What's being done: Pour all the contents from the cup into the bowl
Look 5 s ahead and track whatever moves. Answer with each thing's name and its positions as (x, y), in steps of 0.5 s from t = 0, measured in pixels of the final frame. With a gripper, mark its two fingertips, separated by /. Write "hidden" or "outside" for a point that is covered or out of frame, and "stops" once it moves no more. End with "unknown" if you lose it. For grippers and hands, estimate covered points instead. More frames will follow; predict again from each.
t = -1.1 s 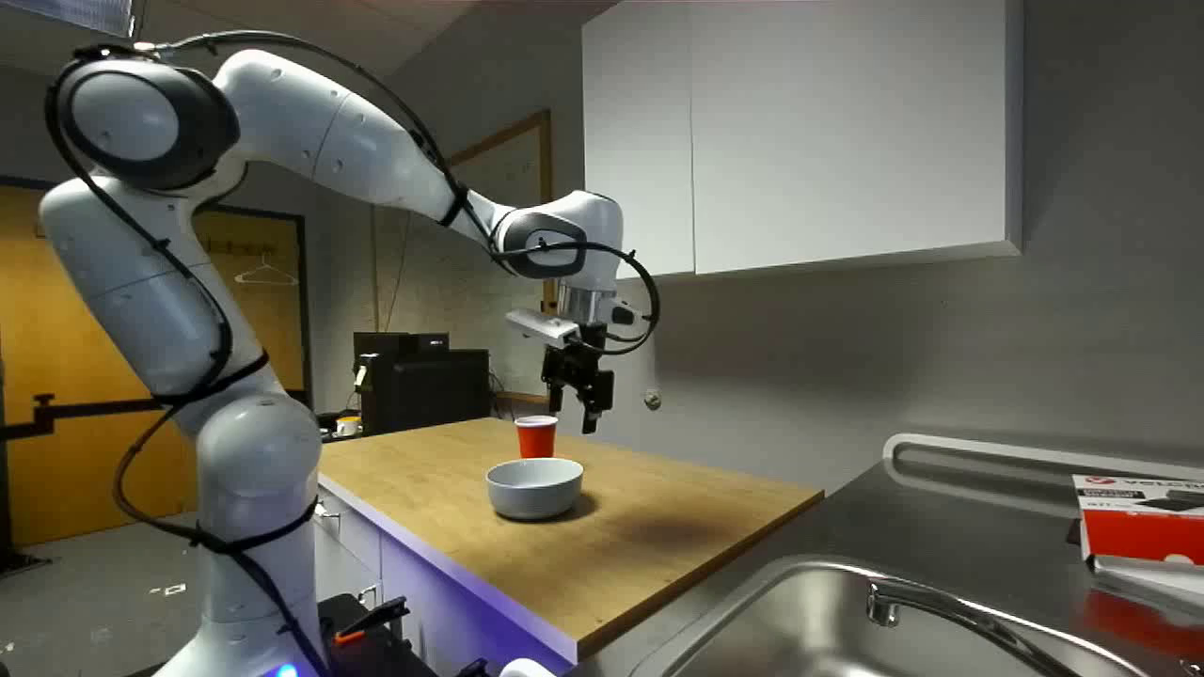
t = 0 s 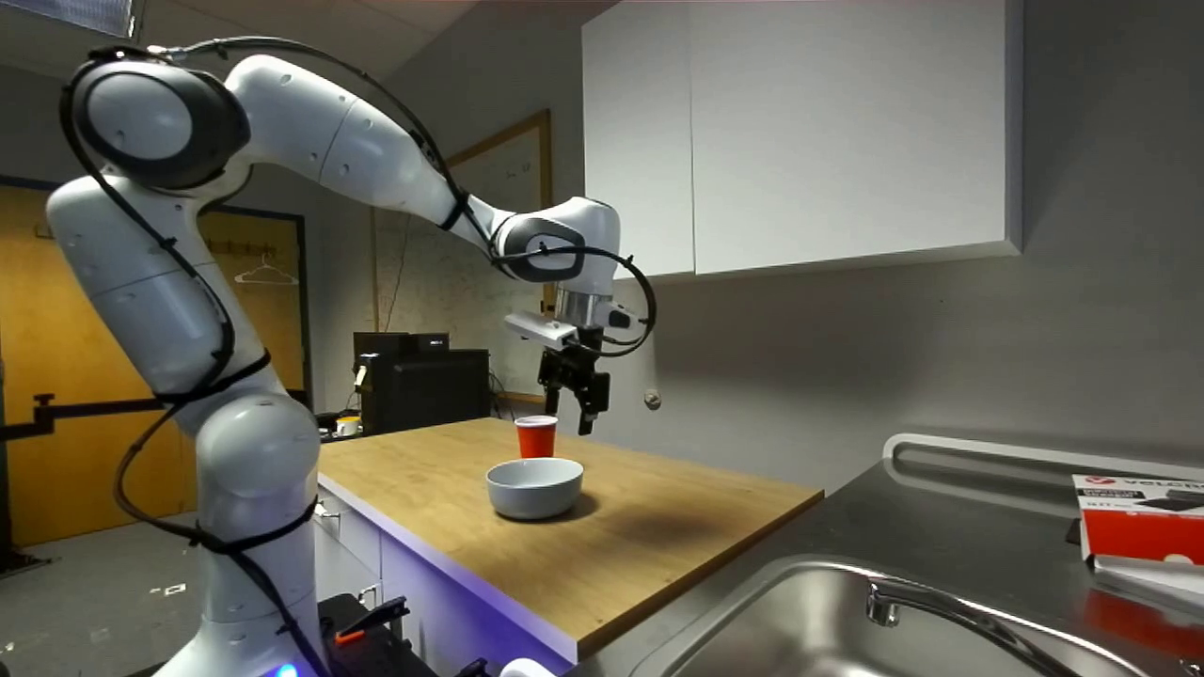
red plastic cup: (536, 440) (536, 440) (536, 440) (536, 440) (536, 440) (536, 440) (536, 440) (534, 441) (546, 440) (566, 432) (558, 425)
gripper: (585, 433)/(552, 414) (555, 433)/(524, 418) (531, 417)/(498, 409) (520, 410)/(487, 405) (522, 421)/(489, 416) (531, 418)/(497, 415) (535, 433)/(501, 429) (524, 449)/(508, 447) (529, 442)/(529, 442) (559, 432)/(557, 432) (544, 419)/(543, 419)

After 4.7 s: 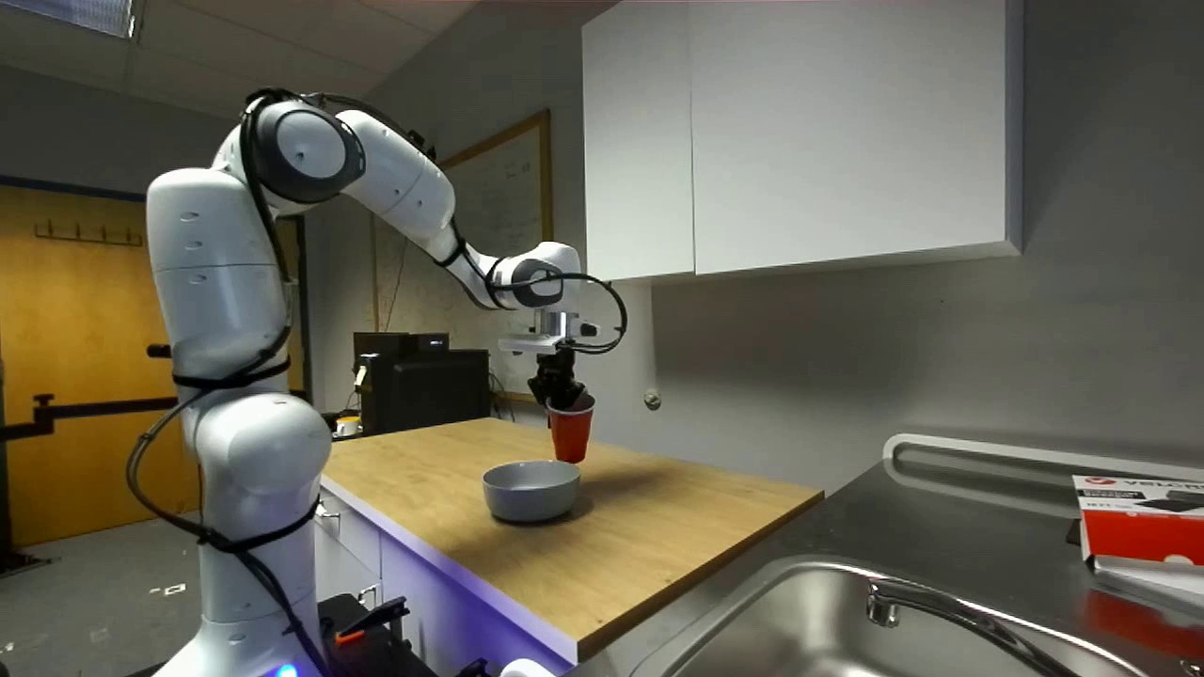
red plastic cup: (570, 429) (547, 422) (522, 419) (496, 416) (477, 412) (476, 406) (480, 395) (491, 393) (490, 389) (485, 384) (482, 382)
gripper: (556, 426)/(554, 426) (532, 416)/(531, 415) (509, 414)/(508, 413) (480, 408)/(479, 407) (463, 401)/(463, 400) (467, 393)/(466, 392) (475, 376)/(474, 375) (489, 373)/(489, 373) (491, 368)/(491, 368) (483, 361)/(483, 361) (482, 361)/(482, 360)

